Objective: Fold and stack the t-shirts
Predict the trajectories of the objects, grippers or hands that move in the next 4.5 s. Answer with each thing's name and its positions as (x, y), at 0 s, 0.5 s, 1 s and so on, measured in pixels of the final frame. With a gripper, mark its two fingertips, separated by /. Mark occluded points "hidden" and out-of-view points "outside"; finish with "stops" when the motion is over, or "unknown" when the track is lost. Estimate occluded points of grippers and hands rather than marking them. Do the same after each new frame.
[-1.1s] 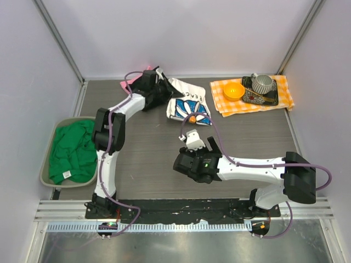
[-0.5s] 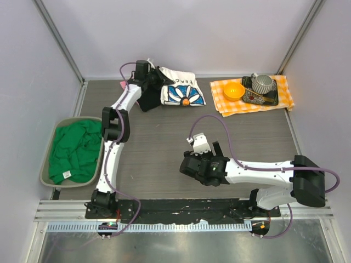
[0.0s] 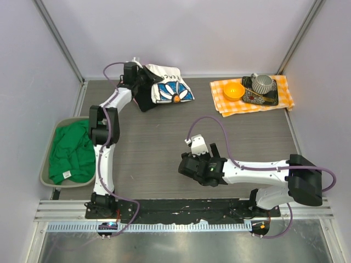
white t-shirt with daisy print: (169, 85) (155, 76) (150, 85) (150, 85) (150, 85) (150, 85) (151, 86) (150, 91) (147, 96) (147, 98)
folded black t-shirt: (150, 92) (150, 92) (150, 92) (150, 92) (150, 92) (150, 92) (150, 93) (149, 97) (148, 101) (148, 102)
robot's left gripper: (161, 78)/(162, 78) (147, 70)/(147, 70) (135, 87)/(137, 85) (116, 88)/(125, 75) (146, 61)/(154, 51) (159, 78)/(166, 68) (160, 81)/(168, 72) (161, 90)/(169, 83) (159, 97)/(167, 90) (147, 79)/(159, 72)
robot's right gripper: (195, 163)/(213, 156) (194, 164)/(212, 157) (194, 165)/(212, 158) (193, 165)/(212, 158) (193, 166)/(212, 159) (194, 166)/(212, 159) (192, 166)/(211, 159) (190, 165)/(210, 158) (193, 159)/(212, 153) (198, 132)/(217, 130)

